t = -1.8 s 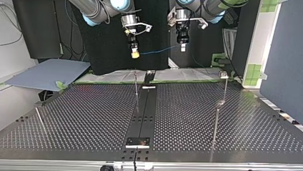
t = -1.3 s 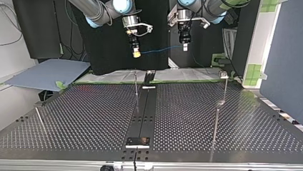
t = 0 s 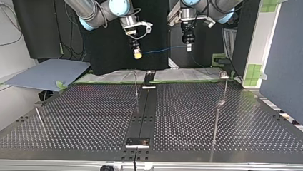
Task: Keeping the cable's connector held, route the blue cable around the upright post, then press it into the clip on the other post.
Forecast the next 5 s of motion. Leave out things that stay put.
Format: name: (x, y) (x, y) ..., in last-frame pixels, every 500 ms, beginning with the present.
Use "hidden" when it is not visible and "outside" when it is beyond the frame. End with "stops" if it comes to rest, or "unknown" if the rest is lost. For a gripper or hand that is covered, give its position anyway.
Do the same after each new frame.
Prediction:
blue cable with connector: (182, 47) (182, 52) (186, 64) (190, 75) (195, 87) (200, 101) (205, 113) (209, 122) (208, 126) (206, 126) (204, 124)
robot's left gripper: (188, 49) (191, 56) (196, 69) (210, 81) (217, 94) (228, 110) (241, 129) (248, 137) (239, 138) (235, 137) (230, 131)
robot's right gripper: (138, 55) (140, 64) (135, 71) (138, 83) (138, 96) (144, 103) (149, 114) (149, 118) (149, 118) (147, 118) (148, 114)

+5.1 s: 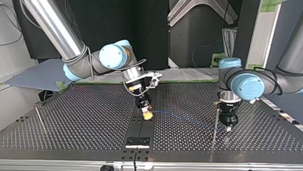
blue cable with connector: (204, 124) (202, 121) (199, 118) (197, 113) (195, 112) (192, 111) (190, 111) (189, 110) (188, 109) stops
robot's left gripper: (228, 129) (224, 126) (221, 123) (220, 122) (216, 121) (216, 121) (216, 121) (216, 120) stops
robot's right gripper: (148, 113) (152, 105) (153, 95) (150, 85) (148, 80) (148, 74) (148, 68) (146, 66) (142, 65) (139, 64) (135, 63)

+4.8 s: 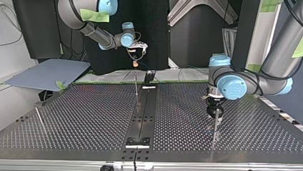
robot's left gripper: (214, 120) (214, 120) (214, 120) (215, 119) (214, 118) (211, 118) (209, 114) (206, 108) (211, 105) (217, 103) (223, 101)
robot's right gripper: (136, 63) (133, 61) (131, 58) (127, 61) (125, 56) (122, 52) (121, 50) stops

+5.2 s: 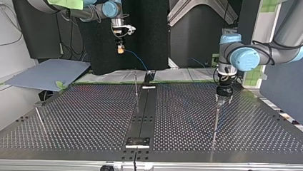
robot's left gripper: (224, 100) (218, 95) (221, 94) (228, 90) (236, 95) (235, 102) (237, 102) (222, 100) (224, 106) (229, 106) (233, 105)

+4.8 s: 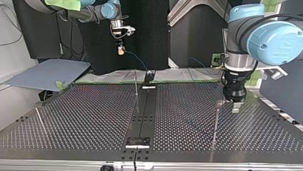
robot's left gripper: (233, 105) (233, 105) (218, 107) (197, 116) (185, 112) (185, 113) (184, 113) (186, 114) (188, 112) (189, 108) (189, 103)

